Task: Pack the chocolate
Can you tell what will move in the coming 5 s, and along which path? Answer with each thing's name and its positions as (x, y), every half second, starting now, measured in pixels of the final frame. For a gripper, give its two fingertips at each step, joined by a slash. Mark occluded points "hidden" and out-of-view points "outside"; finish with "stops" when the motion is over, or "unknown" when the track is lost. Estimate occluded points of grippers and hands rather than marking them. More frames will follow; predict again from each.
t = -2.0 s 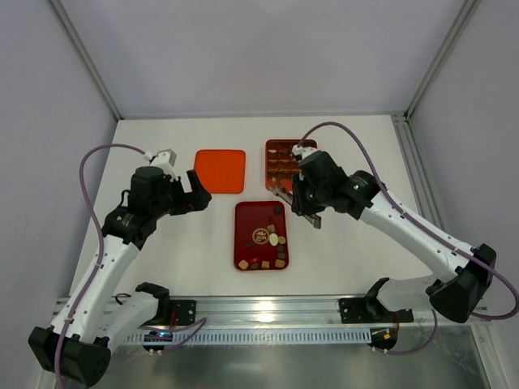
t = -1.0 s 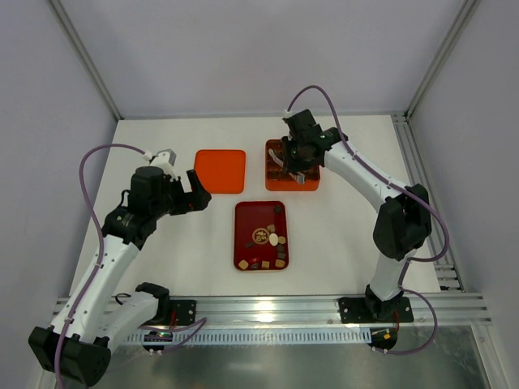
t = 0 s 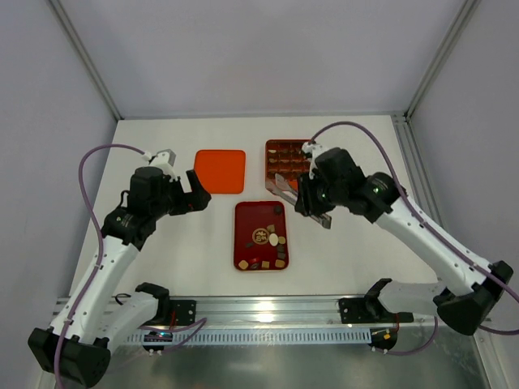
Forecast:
metal tongs: (298, 202) (302, 249) (296, 248) (294, 247) (288, 253) (292, 252) stops
robot's right gripper: (298, 207)/(307, 204) (301, 254)/(310, 250) (294, 253)/(304, 249) (291, 253)/(301, 249) (286, 258)/(296, 254) (291, 259)/(301, 253) (291, 260)/(301, 254) (292, 259)/(300, 254) (291, 260)/(300, 255) (292, 261)/(300, 256) (292, 257)/(299, 253)

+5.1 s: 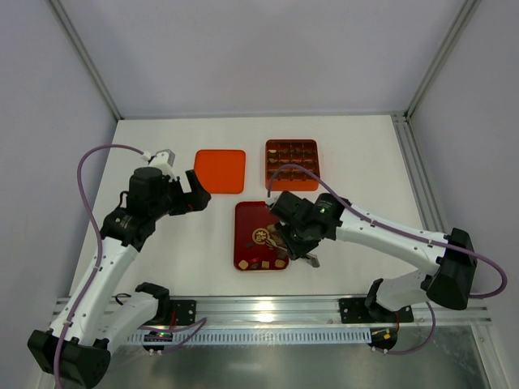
metal tongs: (292, 250) (294, 236) (297, 205) (300, 169) (301, 164) (301, 164) (301, 164) (302, 188) (306, 230) (314, 260) (310, 267)
white oval chocolate: (271, 240) (270, 225) (273, 192) (280, 154) (285, 153) (285, 155) (284, 160) stops
robot's right gripper: (293, 256)/(299, 252) (292, 243)/(299, 241) (296, 213)/(302, 212) (299, 168)/(305, 169) (299, 168)/(305, 169) (298, 169)/(306, 170) (298, 169)/(307, 169) (303, 180)/(313, 180) (307, 246)/(317, 242) (311, 267)/(320, 261) (308, 274)/(317, 268)

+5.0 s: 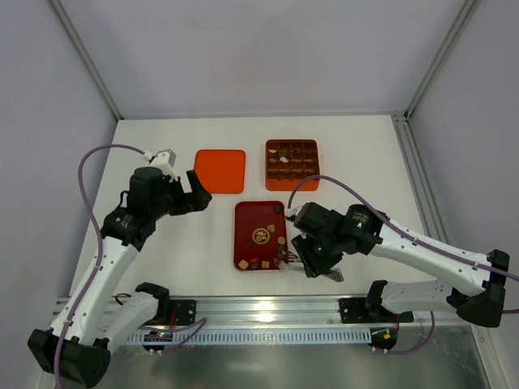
metal tongs: (311, 267) (308, 268) (306, 267) (303, 265) (300, 257) (297, 233) (304, 186) (312, 164) (312, 164) (317, 163) (328, 156)
tan square chocolate: (280, 263) (278, 263) (278, 262) (277, 260) (275, 250) (272, 220) (286, 172) (299, 153) (299, 155) (298, 159) (297, 160)
robot's right gripper: (308, 274)/(317, 267) (306, 275)/(314, 269) (303, 274)/(311, 268) (302, 273)/(308, 269) (297, 263)/(303, 259) (293, 237)/(299, 234) (302, 180)/(309, 179) (310, 167)/(315, 167) (308, 165)/(314, 166) (307, 171)/(315, 172) (308, 169)/(316, 170)

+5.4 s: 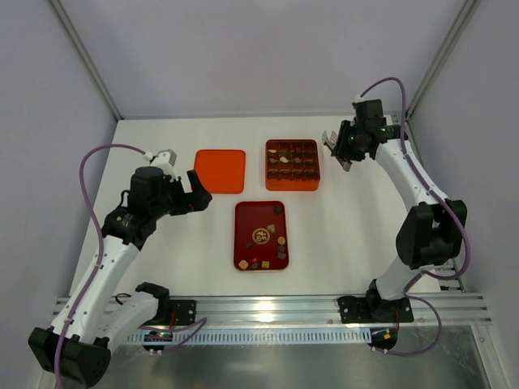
metal tongs: (337, 151) (358, 158) (356, 173) stops
robot's left gripper: (184, 200)/(211, 196) (185, 200)/(211, 196) (186, 200)/(212, 197) (186, 200)/(213, 197) (186, 194)/(214, 187) (177, 167)/(197, 160) (190, 173)/(200, 169) (194, 172)/(198, 171) (199, 174)/(200, 174) (196, 183)/(197, 183) (194, 184)/(194, 184)
robot's right gripper: (333, 155)/(342, 157) (354, 165)/(363, 168) (348, 179)/(361, 183) (342, 184)/(363, 190) (343, 176)/(367, 183) (295, 157)/(316, 159) (266, 165)/(283, 165) (248, 159)/(264, 160) (242, 168)/(258, 169) (240, 169)/(255, 170) (236, 173)/(252, 174)

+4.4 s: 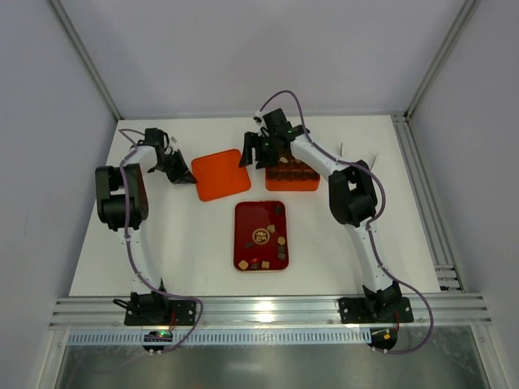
orange lid: (221, 175) (218, 176) (218, 175) (219, 169) (221, 160) (239, 151) (252, 148) (250, 150) (254, 150) (268, 140) (291, 135)
robot's left gripper: (196, 182)/(197, 182) (195, 185)/(195, 185) (193, 181)/(193, 181) (194, 180)/(194, 180) (193, 175)/(199, 169) (202, 156)/(222, 153) (245, 166)/(265, 183) (246, 158)/(258, 173) (255, 164)/(256, 165) (268, 153)/(270, 155) (285, 134)/(286, 134)
robot's right gripper: (240, 167)/(255, 168) (236, 173)/(252, 174) (235, 177)/(250, 177) (227, 173)/(237, 176) (227, 158)/(228, 159) (248, 152)/(249, 154) (261, 149)/(262, 150) (264, 157)/(265, 158) (263, 153)/(266, 157) (304, 122)/(312, 140) (320, 130)/(334, 144)

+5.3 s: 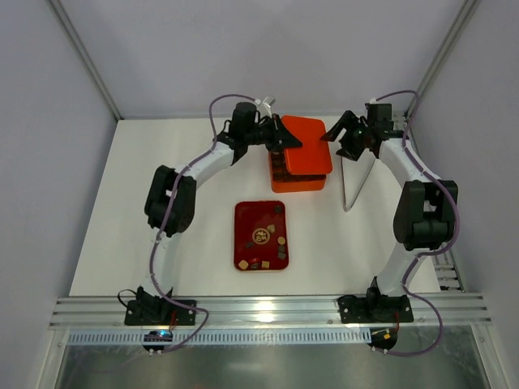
orange lid: (307, 145) (304, 142) (300, 149) (299, 154) (298, 156) (295, 158) (293, 159) stops
robot's left gripper: (300, 145)/(301, 145) (296, 141)/(297, 140) (292, 147)/(292, 146) (291, 152)/(291, 151) (288, 156)/(289, 153) (283, 157)/(286, 151) (276, 160)/(278, 153) (271, 160)/(274, 153) (267, 159)/(270, 153) (264, 159)/(267, 152) (259, 161)/(261, 154)
robot's right gripper: (322, 140)/(336, 153) (320, 144)/(333, 156) (314, 148)/(327, 159) (311, 148)/(324, 159) (309, 150)/(322, 160) (307, 151)/(320, 161) stops

